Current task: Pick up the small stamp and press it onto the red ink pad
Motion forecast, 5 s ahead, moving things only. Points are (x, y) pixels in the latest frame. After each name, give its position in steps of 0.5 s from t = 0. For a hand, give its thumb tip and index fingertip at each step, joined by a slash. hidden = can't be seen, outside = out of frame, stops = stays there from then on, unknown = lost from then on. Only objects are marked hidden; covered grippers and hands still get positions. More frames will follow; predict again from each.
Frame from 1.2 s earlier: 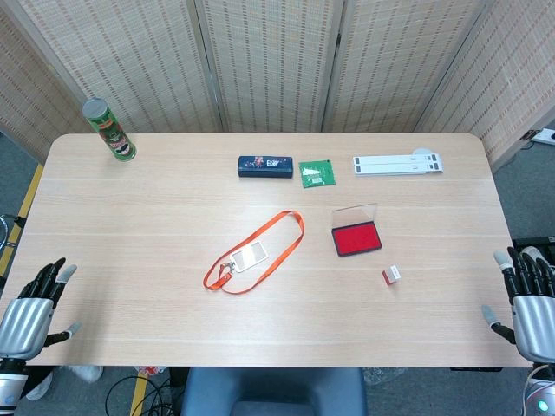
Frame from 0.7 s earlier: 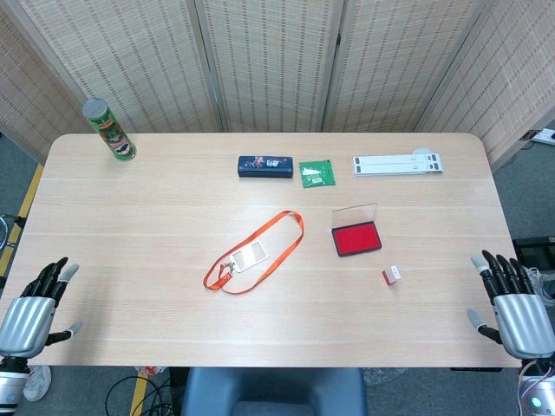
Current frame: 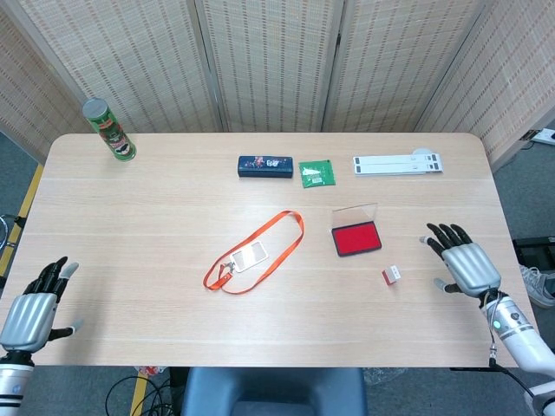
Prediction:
small red and white stamp: (391, 276) (391, 276) (391, 276) (391, 276) (391, 276) (390, 273) (384, 265) (378, 254) (375, 240) (366, 237) (363, 237)
right robot hand: (435, 280)/(421, 239) (407, 283)/(390, 249) (401, 283)/(387, 254) (399, 284)/(386, 259) (396, 283)/(387, 264) (393, 280)/(387, 264) (387, 274)/(382, 257) (381, 262)/(375, 245) (376, 249)/(370, 231) (367, 246)/(362, 228) (364, 246)/(359, 228)

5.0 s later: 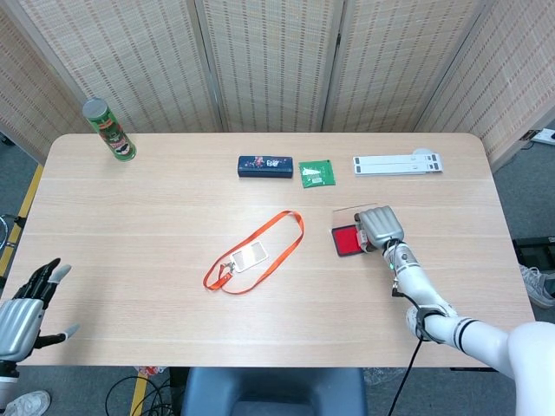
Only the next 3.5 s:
small red and white stamp: (363, 237) (362, 238) (365, 246) (366, 265) (366, 266) stops
right robot hand: (364, 246)/(359, 228) (362, 247)/(357, 229) (366, 256)/(360, 236) (368, 273)/(361, 256) (368, 275)/(361, 257) (372, 277)/(363, 255) (375, 279)/(358, 242) (379, 281)/(359, 242)

